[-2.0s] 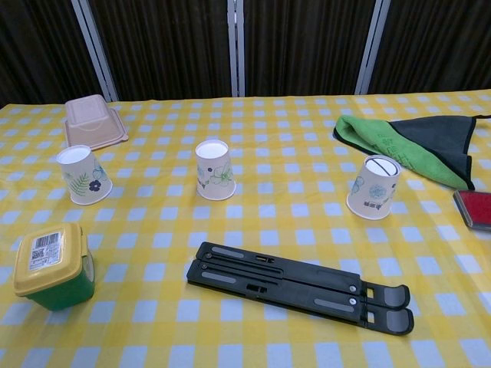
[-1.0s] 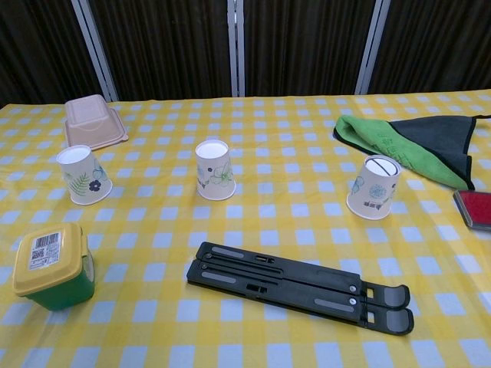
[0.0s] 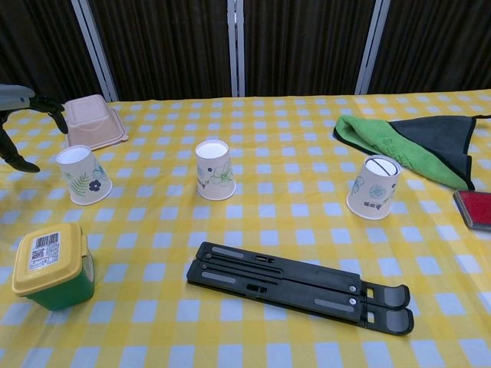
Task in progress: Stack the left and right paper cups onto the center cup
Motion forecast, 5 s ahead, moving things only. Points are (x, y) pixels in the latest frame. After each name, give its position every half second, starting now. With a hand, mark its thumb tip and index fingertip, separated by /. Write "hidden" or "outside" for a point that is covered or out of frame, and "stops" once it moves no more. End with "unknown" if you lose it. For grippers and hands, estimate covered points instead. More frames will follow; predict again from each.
paper cup with fern and dark flower print: (84, 176) (84, 176) (86, 170) (105, 130) (159, 103) (189, 116) (210, 140) (214, 162) stops
left robot hand: (38, 169)/(66, 132) (59, 172)/(81, 143) (65, 165)/(85, 140) (81, 124)/(101, 94) (136, 95)/(156, 64) (170, 107)/(189, 79) (194, 133)/(213, 106) (170, 146)/(197, 74) outside outside outside
right robot hand: outside outside outside outside outside outside outside outside outside (455, 167)/(423, 117) (405, 177)/(374, 137)

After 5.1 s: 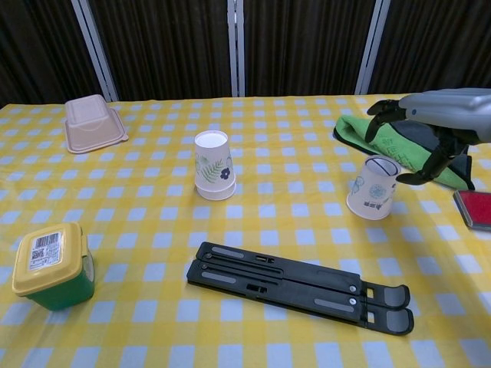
paper cup with black-marked base: (374, 188) (374, 188) (373, 186) (357, 165) (310, 107) (244, 99) (220, 119) (211, 128) (213, 144) (213, 159) (213, 159)
right robot hand: (398, 179)/(367, 140) (400, 183)/(369, 151) (396, 184)/(369, 154) (380, 161)/(359, 132) (334, 103)/(316, 70) (263, 96)/(246, 62) (238, 116)/(222, 83) (228, 125)/(209, 90) (231, 130)/(206, 76) (266, 124)/(242, 71) (391, 142)/(370, 66)

